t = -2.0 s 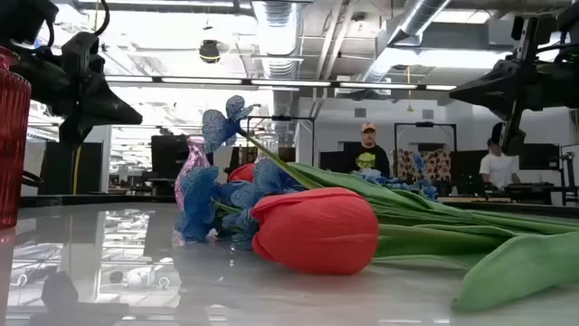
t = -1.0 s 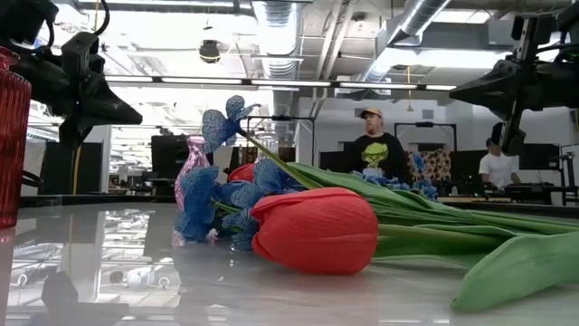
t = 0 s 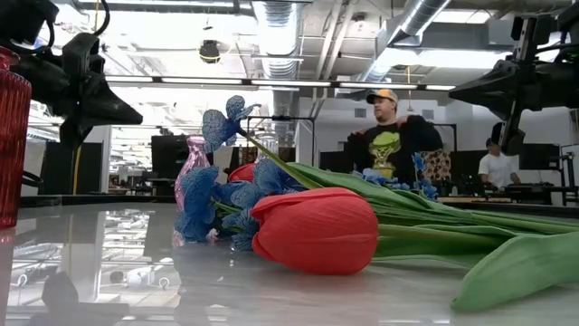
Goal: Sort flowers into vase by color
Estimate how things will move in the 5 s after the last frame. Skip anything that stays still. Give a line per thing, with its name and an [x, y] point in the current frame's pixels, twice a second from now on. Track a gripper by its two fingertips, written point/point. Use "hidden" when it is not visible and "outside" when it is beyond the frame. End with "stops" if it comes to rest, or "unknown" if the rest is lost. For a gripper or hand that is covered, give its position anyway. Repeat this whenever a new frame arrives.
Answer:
blue flower bunch: [414, 187] [414, 187] [414, 187] [414, 187] [414, 187] [414, 187] [414, 187] [414, 187] [405, 175] [359, 117] [328, 63]
robot's left gripper: [140, 121]/[140, 121] [142, 120]/[142, 120] [144, 114]/[145, 112] [148, 99]/[151, 91] stops
robot's right gripper: [448, 97]/[447, 100] [446, 99]/[446, 101] [445, 82]/[443, 92] [439, 74]/[442, 93] [421, 121]/[432, 134] [415, 159]/[431, 168] [411, 187]/[429, 189] [415, 213]/[434, 211] [418, 213]/[422, 212] [360, 153]/[362, 154] [324, 68]/[325, 70]

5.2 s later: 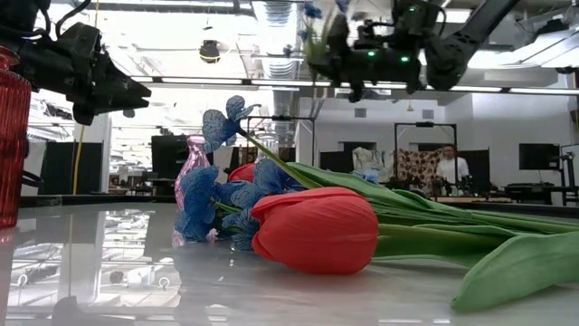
blue flower bunch: [320, 42] [294, 46] [274, 52] [271, 61] [277, 72] [283, 84] stops
robot's right gripper: [307, 60]/[308, 62] [275, 54]/[276, 56] [265, 66]/[266, 68] [261, 80]/[263, 83] [258, 95]/[265, 102] [297, 114]/[304, 119] [362, 122]/[369, 130] [404, 163]/[419, 166] [419, 208]/[433, 204] [429, 216]/[436, 213] [432, 209]/[433, 209]

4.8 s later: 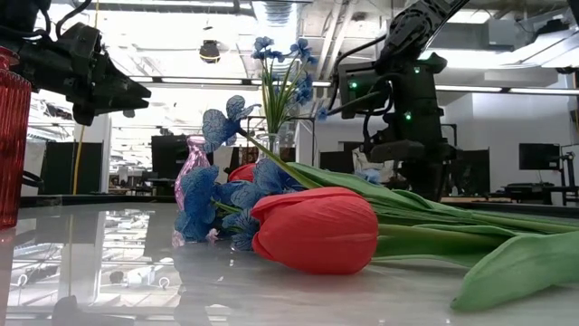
orange-red tulip: hidden [445, 177] [400, 93] [323, 20] [318, 38] [314, 43] [312, 42] [292, 40] [236, 47] [207, 53] [207, 54]
robot's left gripper: [147, 104]/[150, 96] [149, 99]/[151, 91] [154, 49]/[153, 38] [183, 23]/[181, 10] [249, 17]/[250, 6] [315, 1]/outside outside outside outside [214, 13]/[214, 13] [221, 33]/[221, 33]
robot's right gripper: [432, 215]/[434, 214] [428, 175]/[429, 175] [354, 55]/[355, 57] outside outside outside outside outside outside/[313, 4] [320, 7]/[320, 20] [322, 10]/[321, 24]

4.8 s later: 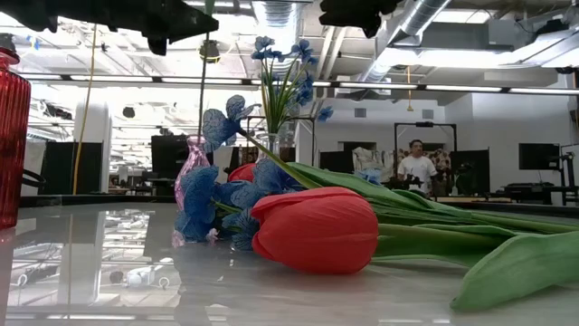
robot's left gripper: [220, 26]/[220, 26] [220, 37]/[221, 35] [217, 51]/[220, 46] [197, 53]/[199, 48] [184, 63]/[183, 57] stops
robot's right gripper: [321, 10]/[321, 23] [323, 13]/[322, 26] [324, 15]/[324, 28] [351, 52]/[351, 64] [390, 115]/[395, 123] [411, 187]/[417, 187] [412, 208]/[418, 207] [415, 215]/[418, 214] [425, 215]/[427, 215] [429, 216]/[431, 216] [438, 211]/[440, 213]

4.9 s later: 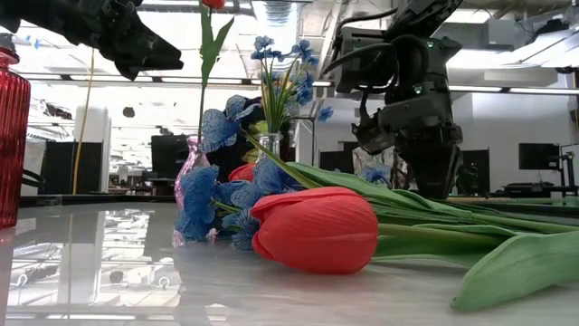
orange-red tulip: [461, 203] [459, 196] [457, 190] [457, 206] [457, 206] [457, 206] [447, 183] [422, 126] [397, 68] [387, 45] [383, 46]
blue flower bunch: [393, 187] [389, 183] [385, 180] [387, 183] [387, 183] [387, 182] [383, 173] [374, 152] [364, 131] [360, 122] [357, 121]
robot's left gripper: [183, 65]/[182, 57] [183, 65]/[182, 57] [183, 65]/[181, 57] [183, 65]/[181, 57] [183, 65]/[181, 57] [183, 65]/[181, 57] [183, 65]/[181, 57] [183, 63]/[182, 55] [182, 59]/[178, 47] [203, 21]/[194, 2] [252, 10]/outside
robot's right gripper: [435, 214]/[438, 215] [436, 201]/[440, 205] [430, 201]/[434, 205] [427, 203]/[433, 210] [432, 207]/[435, 210] [433, 208]/[433, 209] [427, 170]/[427, 170] [403, 85]/[403, 85] [367, 23]/[367, 23] [365, 28]/[365, 29] [364, 28]/[364, 29]

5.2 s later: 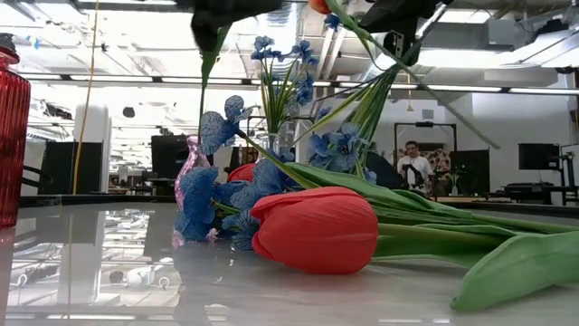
orange-red tulip: [380, 47] [381, 51] [382, 54] [382, 57] [373, 60] [364, 60] [348, 50] [328, 46] [322, 51] [326, 56] hidden
blue flower bunch: [355, 121] [342, 119] [331, 114] [319, 110] [314, 103] [309, 100] [314, 101] [315, 101] [302, 123] [281, 164] [284, 171]
robot's left gripper: [289, 4]/outside [356, 9]/outside [352, 39]/[370, 24] [355, 42]/[373, 26] [359, 40]/[368, 32] [363, 34]/[363, 34] [356, 18]/[356, 18] [342, 16]/[342, 16] [336, 36]/[336, 36] [335, 40]/[335, 40] [322, 1]/[322, 1]
robot's right gripper: [360, 30]/[360, 31] [355, 25]/[355, 26] [351, 20]/[351, 21] [343, 10]/[343, 10] [341, 6]/[341, 7] [341, 0]/[341, 13] [350, 6]/[349, 27] [374, 27]/[374, 48] [376, 26]/[376, 49] outside/[380, 25] outside/[382, 24]

